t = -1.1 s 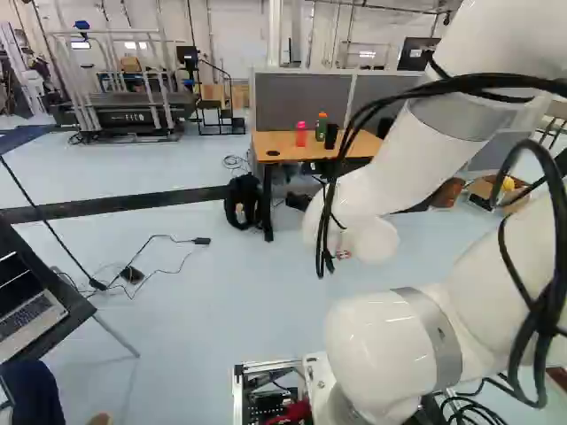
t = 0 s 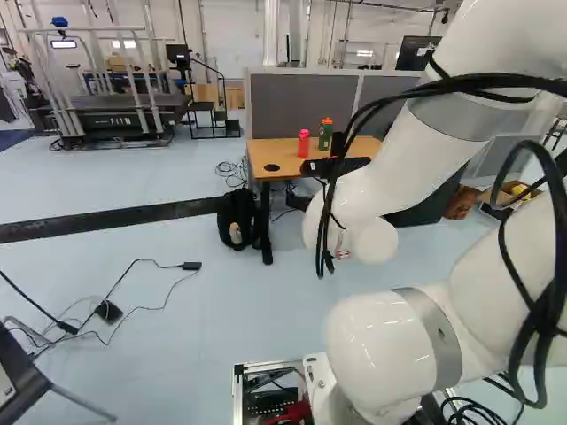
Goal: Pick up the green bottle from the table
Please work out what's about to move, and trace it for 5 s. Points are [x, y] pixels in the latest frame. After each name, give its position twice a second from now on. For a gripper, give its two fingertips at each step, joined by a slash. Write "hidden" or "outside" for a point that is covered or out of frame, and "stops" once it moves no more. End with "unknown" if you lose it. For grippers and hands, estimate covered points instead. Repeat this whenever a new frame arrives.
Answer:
green bottle with orange cap: [325, 134] [319, 142] [307, 150] [308, 159] stops
robot's right gripper: [287, 190]/[326, 189] [287, 190]/[326, 189] [287, 190]/[326, 189] [287, 190]/[326, 189] [287, 187]/[325, 186] [288, 176]/[327, 175] [295, 160]/[333, 160] [299, 150]/[335, 151] [301, 145]/[336, 147] [305, 144]/[338, 146] [308, 144]/[341, 146]

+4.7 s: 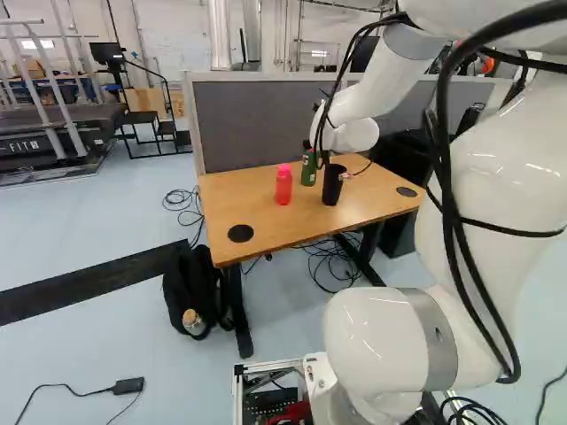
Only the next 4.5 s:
green bottle with orange cap: [309, 164] [309, 164] [309, 164] [309, 164] [309, 163] [308, 161] [307, 159] [305, 153] [301, 147] [297, 142]
robot's right gripper: [306, 144]/[339, 145] [308, 143]/[340, 145] [304, 143]/[334, 144] [295, 148]/[324, 149] [291, 155]/[319, 156] [296, 156]/[312, 157] [297, 152]/[311, 152] [295, 145]/[310, 145] [291, 138]/[306, 138] [286, 131]/[302, 131]

